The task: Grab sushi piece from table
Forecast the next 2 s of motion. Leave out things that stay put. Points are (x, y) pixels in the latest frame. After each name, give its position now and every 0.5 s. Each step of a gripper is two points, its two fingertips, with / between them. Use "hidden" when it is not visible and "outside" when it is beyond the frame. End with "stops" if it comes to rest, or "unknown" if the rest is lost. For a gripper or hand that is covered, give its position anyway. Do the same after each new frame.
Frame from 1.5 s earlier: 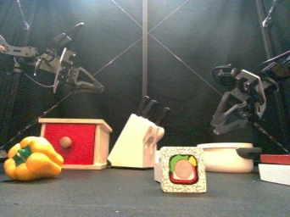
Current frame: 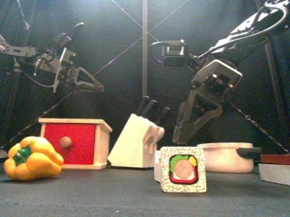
right gripper: (177, 144)/(174, 140) (170, 135)/(167, 133) (164, 147)/(162, 144) (165, 151)/(162, 148) (165, 155)/(161, 152)

